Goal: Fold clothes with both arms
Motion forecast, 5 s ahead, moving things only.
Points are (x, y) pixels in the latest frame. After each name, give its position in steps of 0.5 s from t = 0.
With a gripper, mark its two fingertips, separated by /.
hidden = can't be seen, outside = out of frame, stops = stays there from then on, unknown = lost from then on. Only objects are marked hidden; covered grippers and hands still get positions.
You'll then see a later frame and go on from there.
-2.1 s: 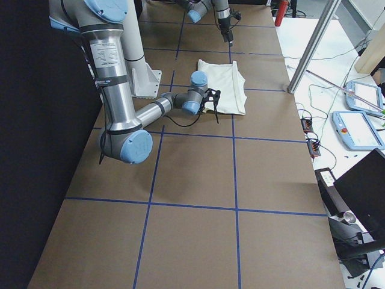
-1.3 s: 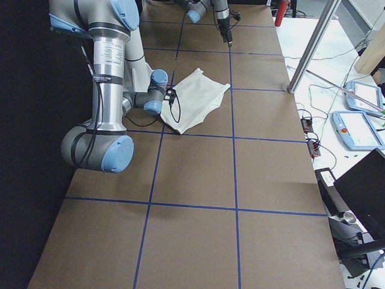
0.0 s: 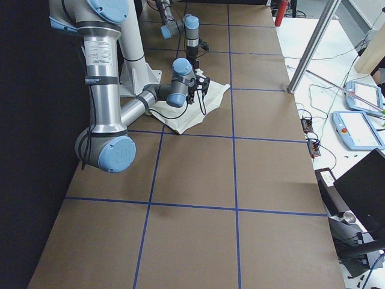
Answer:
white cloth garment: (189, 101) (190, 101) (190, 101) (196, 98) (207, 92) (219, 87) stops
robot's left gripper: (190, 69)/(195, 73) (191, 71)/(195, 75) (193, 73)/(195, 75) (201, 71)/(201, 71) (227, 69)/(227, 70) (245, 71)/(245, 71) (247, 71)/(247, 71) (246, 66)/(250, 70) (236, 52)/(239, 58) (228, 44)/(230, 49) (227, 44)/(229, 50)
robot's right gripper: (197, 87)/(193, 102) (199, 86)/(195, 101) (199, 85)/(195, 99) (200, 85)/(196, 100) (201, 86)/(197, 100) (202, 86)/(198, 101) (203, 87)/(199, 101) (204, 89)/(200, 103) (200, 84)/(198, 96) (190, 86)/(189, 95) (188, 92)/(188, 100)

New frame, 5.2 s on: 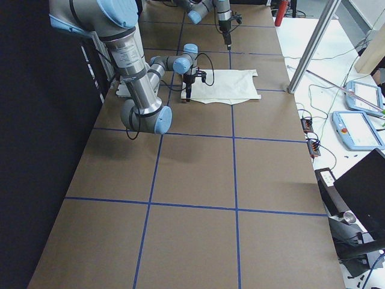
robot's left gripper: (227, 45)/(229, 50) (227, 45)/(229, 51) (227, 47)/(229, 52) (227, 47)/(229, 52) (227, 47)/(229, 52) (227, 47)/(229, 53) (210, 59)/(214, 64) (191, 66)/(195, 71) (181, 69)/(185, 75) (182, 70)/(186, 75) (185, 70)/(188, 74)
robot's right gripper: (188, 94)/(188, 101) (189, 94)/(189, 102) (189, 96)/(189, 103) (191, 97)/(191, 104) (193, 102)/(194, 110) (195, 101)/(196, 109) (197, 87)/(198, 96) (197, 81)/(199, 91) stops

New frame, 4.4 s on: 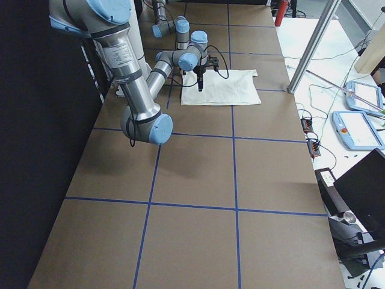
robot's right gripper: (199, 80)/(200, 91) (199, 81)/(200, 91) (199, 81)/(200, 91) (199, 81)/(199, 92) (192, 80)/(188, 90) (191, 85)/(184, 94) (188, 91)/(180, 99) (187, 92)/(179, 100) (185, 93)/(180, 98) (185, 94)/(182, 97) (186, 93)/(186, 94)

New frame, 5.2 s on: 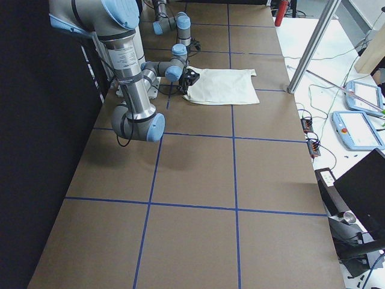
white cloth garment: (220, 86) (216, 86) (211, 86) (209, 86) (217, 87) (220, 87) (223, 88) (226, 87) (228, 87) stops
robot's left gripper: (185, 70)/(186, 71) (184, 67)/(185, 68) (174, 65)/(175, 66) (175, 62)/(175, 62) (204, 55)/(204, 55) (220, 59)/(221, 60) (227, 61)/(227, 62) (232, 62)/(233, 63) (235, 64)/(236, 64) (243, 57)/(248, 60) (237, 54)/(244, 57)
robot's right gripper: (186, 93)/(186, 93) (185, 90)/(184, 90) (172, 83)/(172, 84) (177, 83)/(177, 83) (203, 81)/(203, 81) (226, 83)/(225, 84) (231, 85)/(230, 86) (236, 85)/(235, 85) (239, 85)/(237, 87) (246, 80)/(238, 89) (246, 79)/(239, 89)

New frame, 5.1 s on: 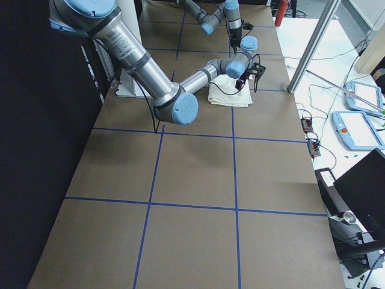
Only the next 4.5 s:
robot's left gripper: (236, 54)/(243, 56) (233, 37)/(238, 38) (240, 2)/(240, 6) outside outside outside outside outside stops
robot's right gripper: (246, 80)/(239, 90) (253, 95)/(249, 109) (256, 126)/(258, 142) (248, 162)/(254, 181) (239, 169)/(246, 189) (225, 183)/(227, 204) (219, 188)/(219, 210) (217, 191)/(217, 213) stops

